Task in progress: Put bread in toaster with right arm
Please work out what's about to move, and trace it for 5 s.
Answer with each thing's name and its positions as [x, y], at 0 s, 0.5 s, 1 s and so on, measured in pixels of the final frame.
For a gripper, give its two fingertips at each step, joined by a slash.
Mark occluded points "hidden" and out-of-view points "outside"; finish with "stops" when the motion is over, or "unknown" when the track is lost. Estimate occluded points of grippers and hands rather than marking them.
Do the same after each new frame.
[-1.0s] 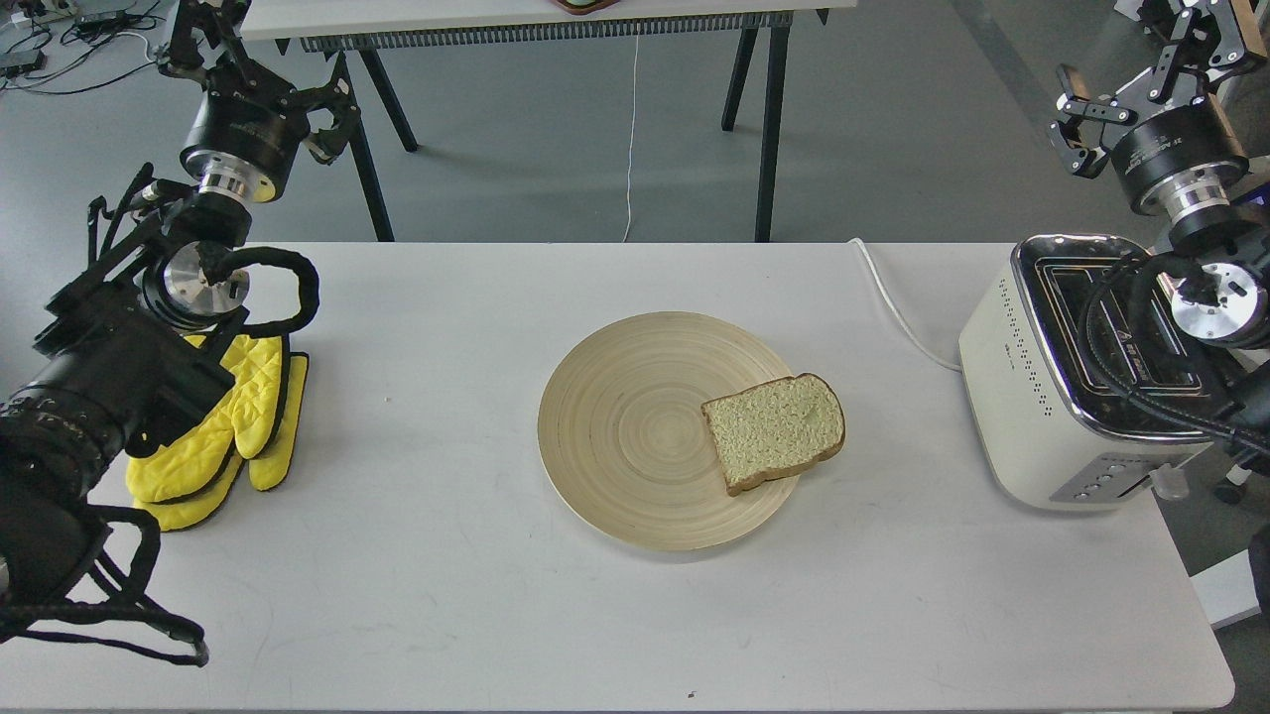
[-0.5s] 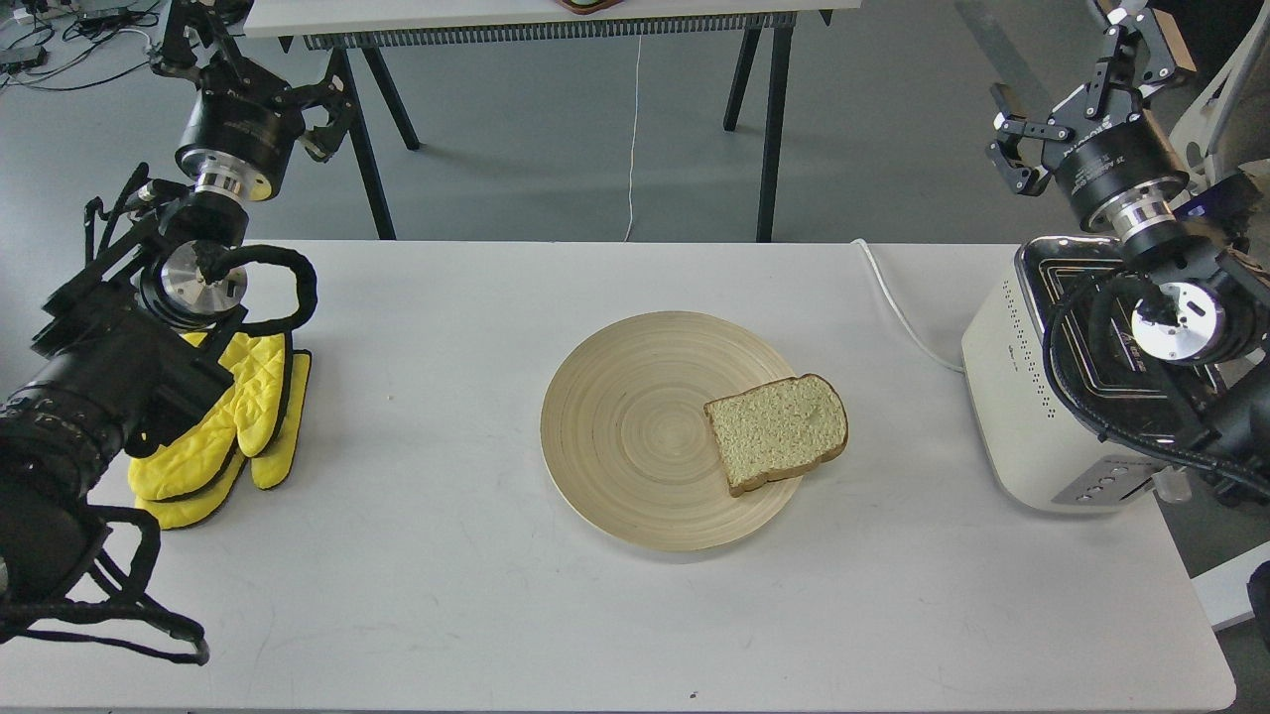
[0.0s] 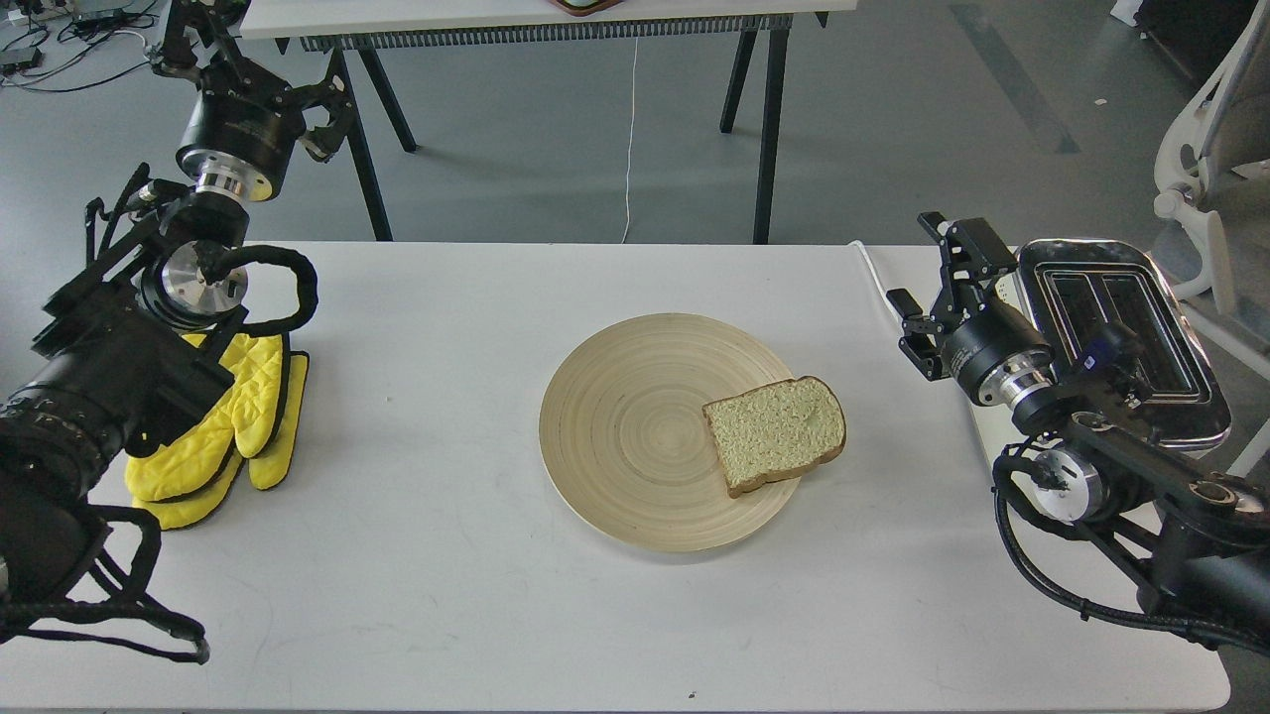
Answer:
slice of bread: [774, 430] [780, 430] [780, 430] [775, 429] [765, 435] [754, 432] [927, 284] [1173, 234] [1165, 263] [1158, 292] [1163, 296]
robot's right gripper: [924, 220]/[892, 288] [886, 288]/[871, 352] [872, 348]/[864, 407] [839, 380]/[840, 408] [823, 403]/[827, 424] [815, 408]/[816, 409] [1006, 227]/[1006, 228] [1261, 186]/[1262, 187] [1218, 251]/[1220, 252] [1241, 254]/[1243, 255] [1249, 253]/[1251, 254]

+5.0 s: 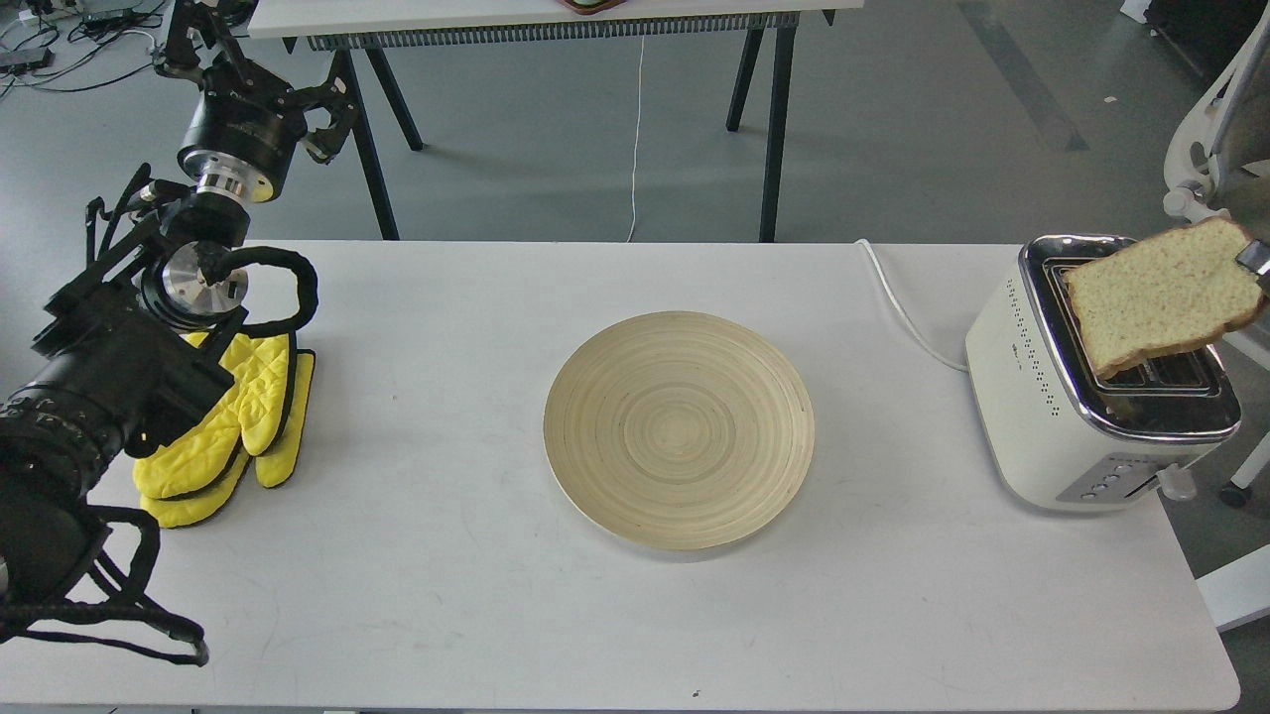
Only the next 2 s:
slice of bread: [1163, 296] [1170, 296] [1176, 299] [1134, 319] [1117, 327]
robot's right gripper: [1249, 253]/[1251, 254] [1256, 249]/[1258, 250] [1260, 249]/[1267, 252] [1170, 236]/[1226, 268] [1103, 43]/[1097, 117]

